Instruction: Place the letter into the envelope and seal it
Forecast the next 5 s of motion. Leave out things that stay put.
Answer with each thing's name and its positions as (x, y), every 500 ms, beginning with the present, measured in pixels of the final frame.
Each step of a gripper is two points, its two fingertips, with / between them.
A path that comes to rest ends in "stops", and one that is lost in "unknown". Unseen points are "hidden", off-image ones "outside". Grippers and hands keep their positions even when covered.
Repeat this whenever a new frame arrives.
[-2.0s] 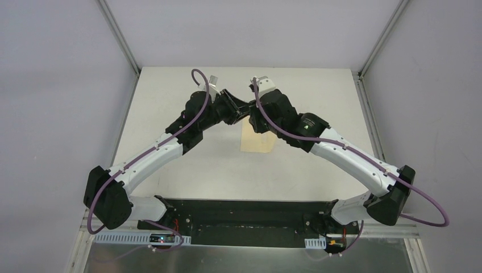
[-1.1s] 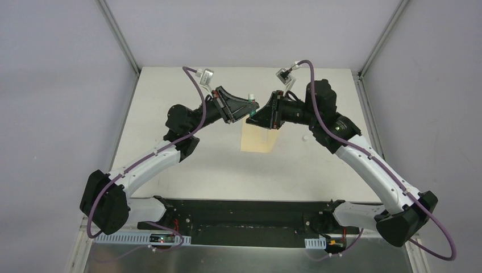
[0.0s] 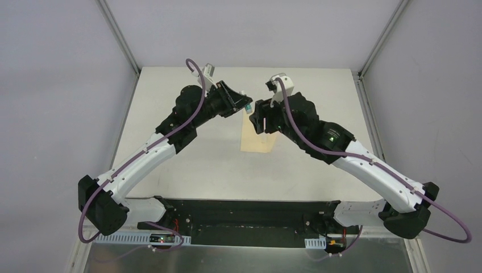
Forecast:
robot's left gripper: (250, 100)/(252, 99) (249, 101)/(251, 100) (249, 100)/(250, 99) (250, 104)/(250, 105) (245, 100)/(247, 100) (246, 100)/(248, 99) (247, 101)/(249, 100) (248, 104)/(249, 105) (247, 107)/(247, 108) (241, 98)/(243, 97) (240, 101)/(242, 100)
robot's right gripper: (251, 116)/(265, 111) (245, 114)/(255, 110) (245, 110)/(249, 108) (244, 117)/(245, 116) (244, 115)/(255, 109) (242, 112)/(255, 106) (244, 111)/(248, 109) (243, 117)/(246, 115) (244, 120)/(248, 116) (247, 114)/(259, 107) (241, 114)/(251, 108)

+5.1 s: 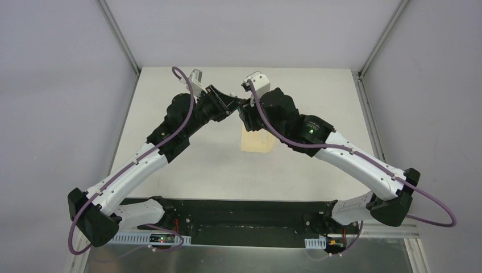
green and white glue stick: (237, 103) (236, 102) (237, 104) (237, 101) (244, 100) (252, 109) hidden (253, 111) (250, 110) stops
robot's left gripper: (241, 101)/(243, 100) (240, 99)/(242, 98) (240, 101)/(241, 100) (239, 102)/(239, 102) (245, 95)/(247, 95) (257, 112)/(259, 112) (257, 112)/(259, 111) (256, 110)/(259, 109) (255, 107)/(257, 107) stops
robot's right gripper: (241, 114)/(250, 108) (240, 111)/(244, 109) (242, 113)/(245, 112) (247, 108)/(248, 108) (255, 118)/(265, 111) (254, 120)/(265, 112) (255, 119)/(259, 116) (252, 118)/(256, 115) (248, 117)/(252, 115) (243, 118)/(256, 112) (248, 117)/(258, 112)

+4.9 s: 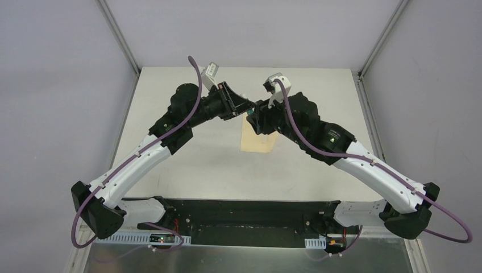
green and white glue stick: (249, 106) (250, 108) (249, 109) (247, 109) (244, 109) (242, 101) (241, 97) (242, 100) (241, 101) (241, 102) (240, 94)
robot's left gripper: (253, 104)/(255, 104) (254, 107)/(256, 107) (255, 106)/(257, 105) (256, 105)/(258, 105) (251, 107)/(252, 109) (248, 101)/(249, 102) (248, 96)/(250, 96) (249, 97)/(251, 97) (250, 97)/(251, 98) (247, 101)/(248, 104) (245, 90)/(247, 90)
robot's right gripper: (248, 117)/(258, 112) (248, 118)/(257, 114) (247, 119)/(255, 115) (249, 118)/(253, 116) (242, 123)/(244, 120) (247, 123)/(254, 115) (243, 115)/(256, 107) (244, 110)/(250, 107) (243, 112)/(246, 109) (241, 119)/(242, 116) (245, 118)/(257, 109)

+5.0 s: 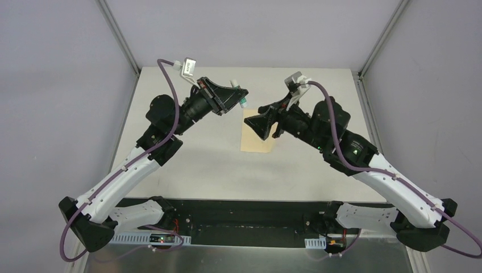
robot's left gripper: (245, 90)/(247, 90) (247, 93)/(249, 93) (248, 93)/(249, 93) (250, 96)/(252, 96) (248, 98)/(248, 100) (244, 89)/(245, 89) (247, 91)/(249, 89) (249, 90)/(250, 88) (251, 90)/(252, 88) stops
robot's right gripper: (245, 118)/(258, 109) (239, 114)/(253, 106) (242, 109)/(249, 105) (244, 111)/(247, 109) (243, 116)/(245, 113) (259, 108)/(270, 99) (247, 104)/(259, 95) (244, 100)/(252, 95) (245, 98)/(250, 94) (247, 97)/(254, 92) (249, 95)/(254, 92)

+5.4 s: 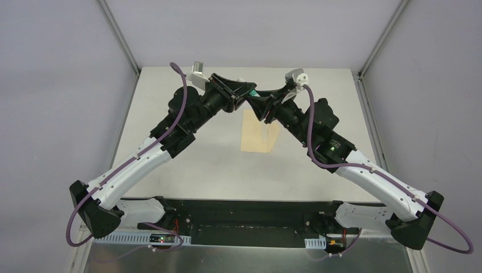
green and white glue stick: (250, 90) (251, 90) (257, 94) (260, 94) (263, 107) (264, 123) (260, 129) (258, 132) stops
robot's left gripper: (255, 87)/(256, 85) (256, 89)/(257, 87) (260, 95)/(263, 89) (250, 98)/(260, 95) (226, 78)/(239, 95) (243, 109)/(243, 130) (255, 118)/(252, 137) (256, 118)/(254, 136) (256, 121)/(255, 134) (257, 125)/(256, 131) (257, 128)/(256, 132)
robot's right gripper: (247, 96)/(253, 92) (250, 96)/(254, 93) (256, 99)/(260, 96) (260, 99)/(264, 97) (261, 111)/(265, 109) (266, 128)/(269, 125) (262, 136)/(264, 132) (261, 137)/(264, 134) (261, 137)/(263, 133) (260, 137)/(262, 133) (256, 138)/(262, 129)

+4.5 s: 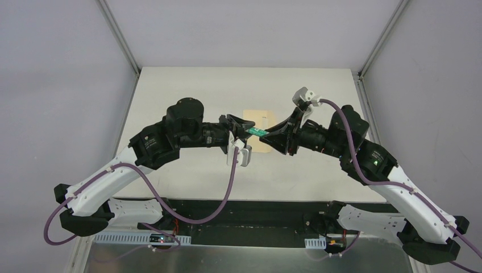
green and white glue stick: (258, 132) (257, 131) (256, 129) (255, 127) (254, 126) (255, 125) (259, 123) (267, 122) (276, 125) (285, 127) (285, 129)
robot's left gripper: (256, 126)/(256, 131) (257, 128)/(256, 132) (257, 125)/(257, 130) (256, 123)/(256, 127) (256, 121)/(256, 126) (256, 122)/(256, 126) (250, 108)/(254, 139) (227, 87)/(241, 110) (246, 86)/(249, 86) (255, 101)/(257, 101) (257, 117)/(259, 116)
robot's right gripper: (260, 137)/(262, 133) (256, 138)/(262, 128) (255, 129)/(262, 124) (252, 124)/(256, 121) (252, 126)/(256, 123) (253, 125)/(255, 124) (256, 121)/(259, 121) (269, 120)/(272, 120) (282, 125)/(285, 124) stops

